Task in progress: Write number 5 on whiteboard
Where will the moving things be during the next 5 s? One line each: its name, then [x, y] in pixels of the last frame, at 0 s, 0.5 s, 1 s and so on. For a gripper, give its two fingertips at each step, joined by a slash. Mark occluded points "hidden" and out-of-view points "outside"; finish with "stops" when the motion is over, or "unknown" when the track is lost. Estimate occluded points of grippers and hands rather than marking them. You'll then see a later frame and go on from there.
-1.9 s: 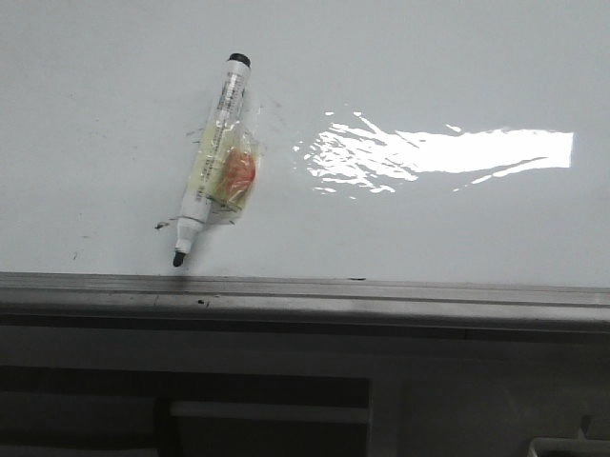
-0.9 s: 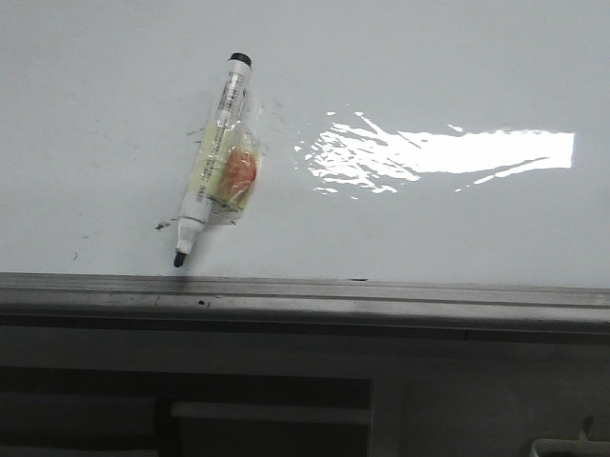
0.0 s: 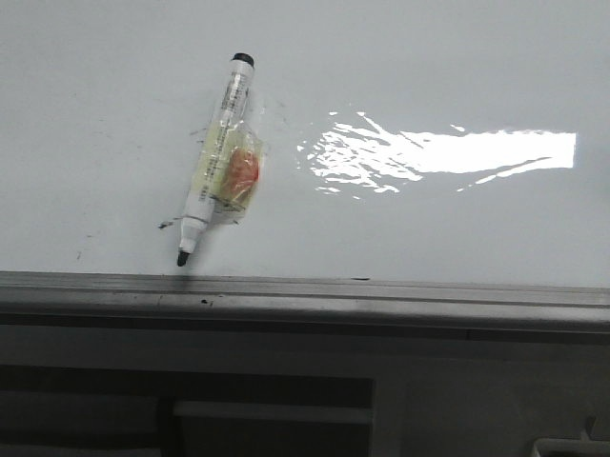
white marker with taped red magnet: [213, 159] [213, 159] [219, 158] [239, 148] [315, 96] [327, 87] [317, 100] [343, 87] [379, 67] [415, 48] [437, 67]
left gripper: outside [124, 159]/[65, 177] [186, 189]/[156, 155] [240, 210]/[232, 137] [262, 195]/[247, 130] [265, 192]/[248, 129] [256, 205]/[240, 136] outside outside outside outside
right gripper: outside outside outside outside outside [291, 30]/[367, 24] [270, 119]/[321, 100] [298, 113]/[338, 97] [339, 79]/[374, 69] [381, 45]/[410, 42] [403, 63]/[432, 59]

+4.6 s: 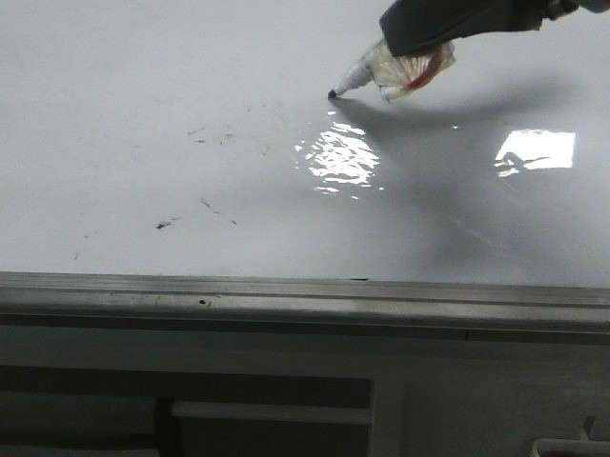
white marker with taped red magnet: [422, 44] [440, 73] [454, 109] [440, 137] [393, 50] [419, 58] [432, 61] [499, 38] [378, 26] [318, 66] [295, 58]
left gripper: outside outside outside outside outside outside outside outside [95, 103]/[101, 24] [254, 241]/[192, 100] [299, 233]/[224, 113]
right gripper: [389, 38]/[417, 36] [407, 69]/[435, 65] [421, 106]/[449, 100] [404, 134]/[435, 127] [356, 42]/[388, 37] [387, 51]/[417, 47] [399, 54]/[429, 50] [468, 29]/[497, 25] [342, 24]/[390, 6] [259, 80]/[316, 50] outside

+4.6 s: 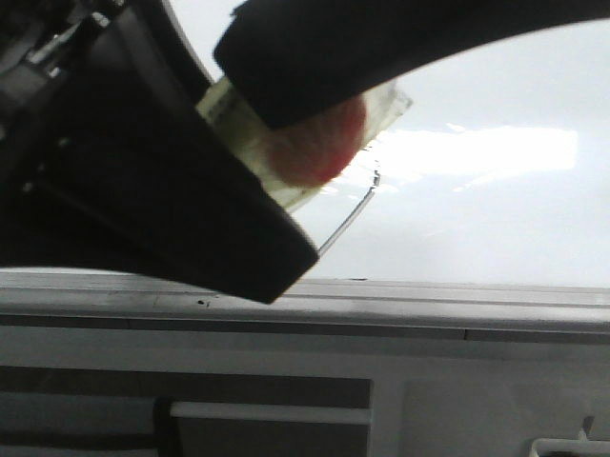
white marker with taped red magnet: [311, 76] [291, 53] [271, 30] [244, 58] [219, 90] [227, 96] [247, 129] [240, 150] stops
left gripper: [294, 276]/[214, 119] [300, 222]/[226, 111] [306, 168]/[238, 103] [290, 162]/[272, 98] [266, 175]/[291, 87] [260, 171]/[277, 73] [267, 171]/[280, 72] [283, 168]/[284, 67] [282, 113]/[227, 85] outside outside

